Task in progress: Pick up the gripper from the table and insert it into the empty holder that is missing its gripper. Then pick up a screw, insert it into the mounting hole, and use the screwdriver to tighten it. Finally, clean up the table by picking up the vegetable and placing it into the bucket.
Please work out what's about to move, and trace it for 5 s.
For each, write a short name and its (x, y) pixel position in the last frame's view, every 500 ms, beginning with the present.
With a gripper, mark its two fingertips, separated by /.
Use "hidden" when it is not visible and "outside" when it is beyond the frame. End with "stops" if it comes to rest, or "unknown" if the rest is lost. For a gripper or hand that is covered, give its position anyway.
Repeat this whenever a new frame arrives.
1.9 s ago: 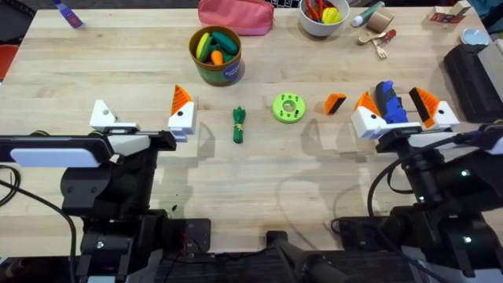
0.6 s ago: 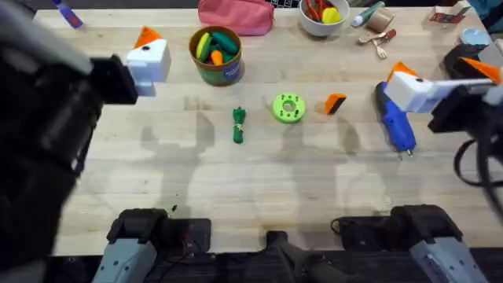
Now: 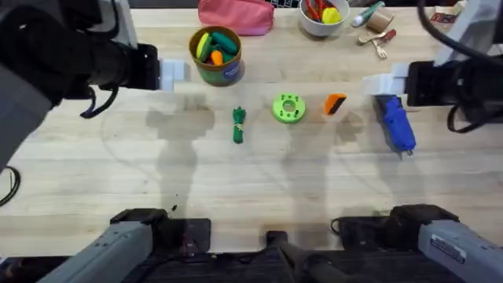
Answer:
left gripper: (108, 79)/(181, 80) (160, 91)/(223, 96) (195, 105)/(255, 112) (196, 112)/(255, 123) (226, 117)/(239, 125) (225, 114)/(237, 120) (218, 91)/(231, 97) (195, 72)/(240, 77) (182, 63)/(252, 68) (179, 60)/(255, 64) (163, 53)/(243, 50)

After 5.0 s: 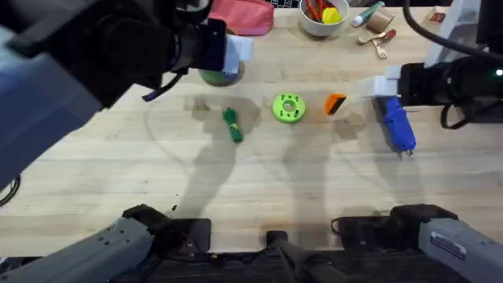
left gripper: (163, 53)/(243, 50) (130, 33)/(212, 16) (151, 52)/(231, 70) (177, 80)/(249, 127) (197, 102)/(256, 153) (204, 109)/(258, 160) stops
right gripper: (363, 95)/(428, 94) (363, 95)/(428, 94) (363, 95)/(428, 94) (363, 95)/(428, 94) (363, 95)/(428, 94) (363, 95)/(428, 94) (363, 95)/(428, 94) (363, 95)/(428, 94) (363, 95)/(428, 94) (348, 89)/(397, 90) (325, 99)/(366, 95)

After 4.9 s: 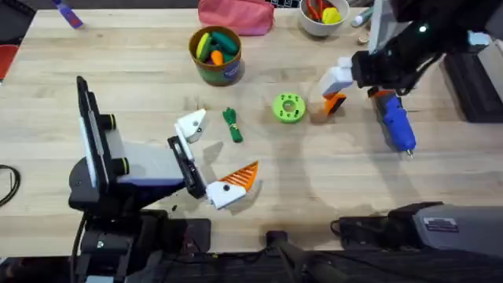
orange gripper fingertip with black pad: (335, 104) (334, 104) (327, 98) (308, 83) (290, 68) (275, 74) (261, 94) (247, 115) (240, 122) (235, 125) (227, 127)
right gripper: (325, 98)/(369, 94) (326, 101)/(354, 99) (320, 97)/(337, 97) (305, 81)/(316, 85) (290, 66)/(294, 72) (277, 71)/(280, 79) (266, 90)/(269, 97) (255, 109)/(258, 116) (248, 116)/(251, 122) (242, 120)/(246, 126) (234, 122)/(238, 128)

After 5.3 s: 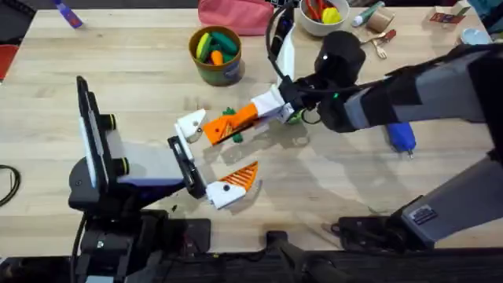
orange gripper fingertip with black pad: (222, 128) (217, 126) (211, 124) (210, 123) (209, 123) (207, 122) (207, 122) (207, 122) (210, 125) stops
left gripper: (205, 109)/(258, 161) (205, 109)/(258, 161) (204, 109)/(258, 161) (204, 109)/(258, 161) (204, 108)/(257, 160) (202, 107)/(257, 159) (201, 107)/(256, 158) (201, 107)/(256, 157) (236, 121)/(258, 161) stops
right gripper: (229, 123)/(233, 129) (223, 120)/(227, 127) (217, 118)/(222, 125) (213, 117)/(218, 124) (210, 118)/(215, 125) (208, 117)/(214, 124) (207, 116)/(213, 123) (207, 116)/(213, 123) (196, 116)/(215, 130) (202, 112)/(221, 128) (252, 75)/(263, 91)

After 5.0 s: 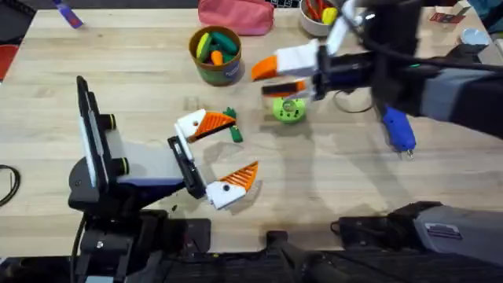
right gripper: (252, 75)/(263, 91) (284, 90)/(312, 100) (309, 80)/(354, 85) (299, 98)/(329, 98) (289, 116)/(303, 112) (291, 116)/(302, 112) (293, 115)/(300, 112) (294, 114)/(299, 111) (294, 111)/(299, 108) (295, 108)/(299, 105) (273, 78)/(278, 76)

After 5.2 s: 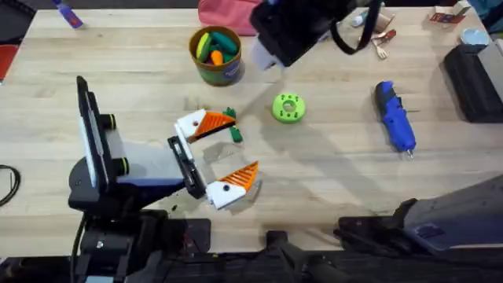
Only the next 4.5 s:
right gripper: (265, 66)/(270, 64) (235, 79)/(240, 78) (203, 109)/(207, 109) (193, 122)/(197, 122) stops

